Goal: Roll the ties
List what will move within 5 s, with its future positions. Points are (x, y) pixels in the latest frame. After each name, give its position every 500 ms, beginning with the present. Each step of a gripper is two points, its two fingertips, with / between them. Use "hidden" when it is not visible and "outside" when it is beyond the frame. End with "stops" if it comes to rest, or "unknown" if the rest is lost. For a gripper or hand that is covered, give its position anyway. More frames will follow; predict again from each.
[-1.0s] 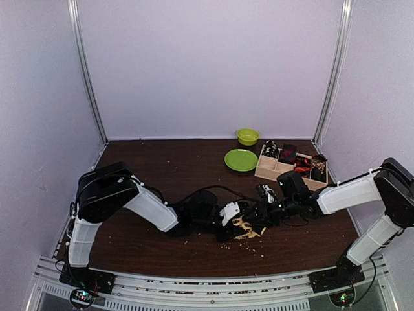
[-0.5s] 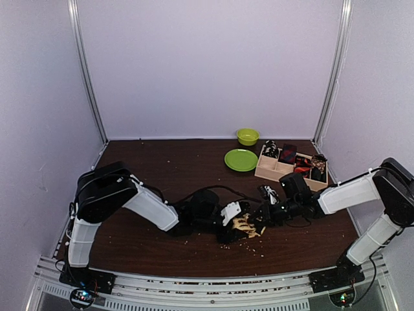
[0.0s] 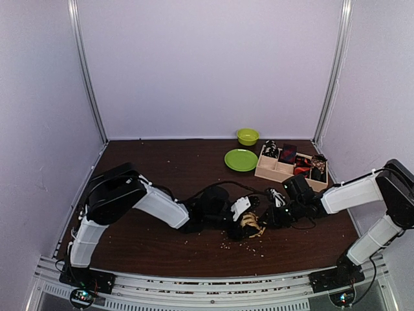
yellow patterned rolled tie: (251, 225) (251, 225) (251, 227) (250, 227) (250, 226) (258, 200) (274, 169) (287, 155) (285, 166) stops
robot's left gripper: (253, 217)/(258, 233) (252, 224)/(255, 233) (250, 224)/(253, 234) (250, 225)/(253, 233) (248, 224)/(251, 234) (236, 220)/(244, 242) (227, 210)/(237, 233) (221, 209)/(231, 233) (216, 212)/(227, 234) (216, 209)/(227, 232) (217, 208)/(228, 231)
robot's right gripper: (258, 225)/(258, 225) (260, 223)/(264, 224) (254, 218)/(265, 226) (251, 220)/(259, 228) (253, 222)/(253, 222) (258, 206)/(259, 206) (285, 151)/(286, 150) (290, 151)/(291, 150) (286, 162)/(287, 161) (283, 171)/(285, 165) (287, 168)/(292, 152)

